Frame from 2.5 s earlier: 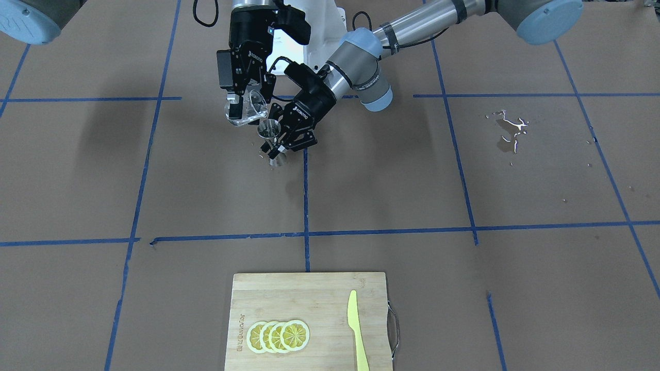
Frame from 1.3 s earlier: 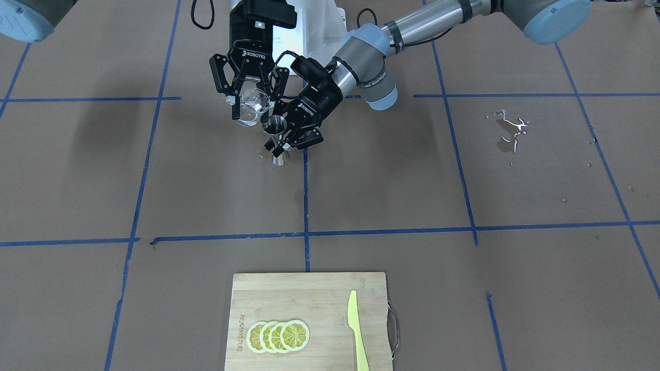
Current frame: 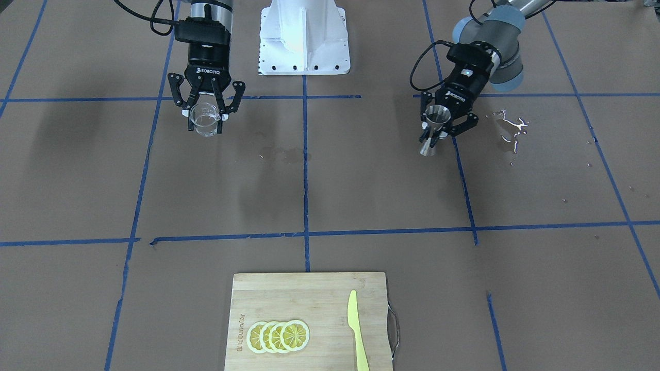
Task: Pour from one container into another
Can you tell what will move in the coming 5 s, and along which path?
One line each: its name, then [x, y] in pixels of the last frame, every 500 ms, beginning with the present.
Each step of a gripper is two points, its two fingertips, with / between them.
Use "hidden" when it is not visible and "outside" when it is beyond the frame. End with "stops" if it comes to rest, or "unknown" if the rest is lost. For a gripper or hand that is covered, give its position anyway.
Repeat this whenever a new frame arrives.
clear glass measuring cup: [206, 118] [213, 116] [220, 114] [223, 112] [226, 110] [229, 107] stops
steel jigger: [433, 129] [487, 128] [541, 127] [541, 126] [539, 125] [537, 124] [527, 122] [517, 121] [510, 121] [507, 121] [504, 121]
robot's left gripper: [429, 147]/[421, 143] [505, 147]/[496, 144] [541, 144]/[533, 141] [545, 139]/[537, 137] [548, 137]/[541, 136] [537, 139]/[529, 138] [529, 139]/[521, 138] [517, 136]/[509, 135] [507, 135]/[500, 134] stops
robot's right gripper: [217, 134]/[192, 132] [219, 135]/[194, 133] [231, 131]/[208, 129] [240, 123]/[218, 122] stops

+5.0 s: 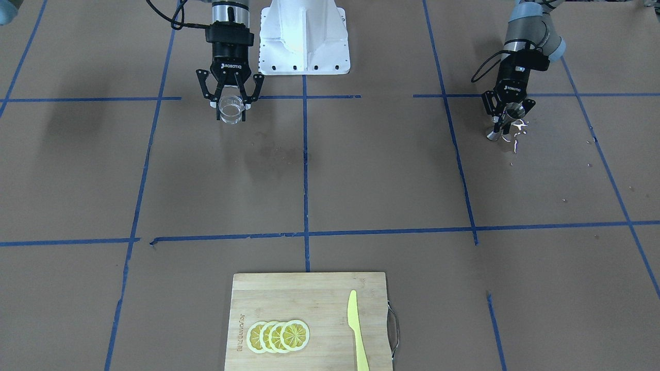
robot's left gripper: [504, 135]/[497, 134] [502, 135]/[495, 134] [514, 134]/[484, 128] [516, 133]/[484, 126] [518, 132]/[486, 125] [522, 124]/[491, 114] [513, 115]/[484, 104] [534, 111]/[504, 100] [556, 113]/[527, 102] [582, 122]/[551, 111] [600, 141]/[567, 132]
robot's right gripper: [243, 122]/[221, 121] [245, 121]/[222, 121] [246, 121]/[224, 120] [246, 120]/[224, 120] [247, 120]/[225, 119] [249, 118]/[227, 117] [252, 115]/[229, 115] stops

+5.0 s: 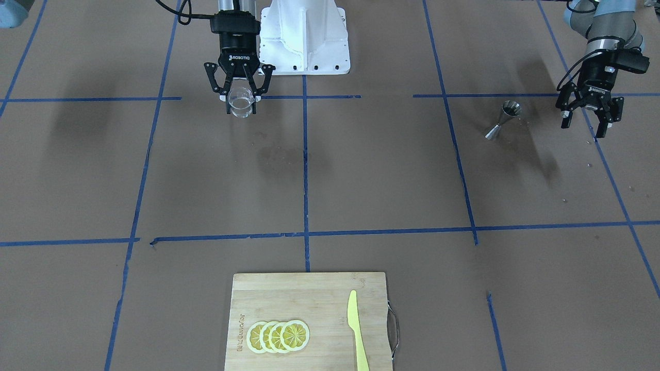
clear glass measuring cup: [240, 101] [238, 109] [228, 120] [197, 137] [166, 155] [158, 161] [153, 166] [150, 167] [150, 166] stops
robot's left gripper: [599, 139]/[566, 130] [631, 175]/[591, 169] outside/[633, 190] outside outside outside/[659, 202] outside/[659, 197] stops
robot's right gripper: [254, 115]/[231, 115] [262, 117]/[240, 119] [239, 134]/[218, 135] [206, 158]/[186, 158] [174, 171]/[155, 171] [157, 182]/[138, 180] [156, 183]/[136, 182] [160, 181]/[140, 180] [161, 181]/[141, 180] [171, 176]/[135, 174] [175, 174]/[139, 172]

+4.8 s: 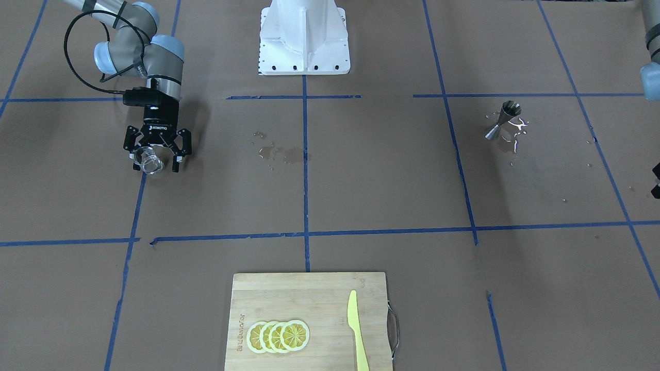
robot's left gripper: outside/[658, 197] outside/[657, 197] outside/[657, 197] outside/[655, 195] outside/[653, 194] outside/[653, 194] outside/[653, 188] outside/[651, 172] outside/[657, 169] outside/[626, 155] [644, 158]/[613, 149]
robot's right gripper: [174, 175]/[138, 173] [176, 174]/[140, 172] [179, 171]/[143, 169] [188, 151]/[152, 152] [171, 133]/[134, 135] [125, 130]/[87, 133] [88, 151]/[48, 155] [40, 184]/outside outside outside outside

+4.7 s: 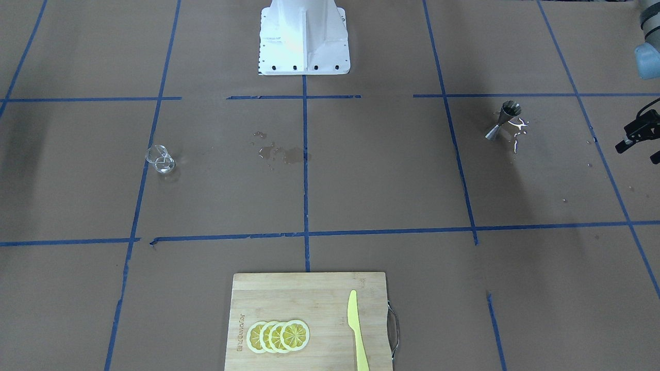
robot's left gripper: [651, 162]/[619, 152] [650, 157]/[618, 148] outside outside outside outside stops

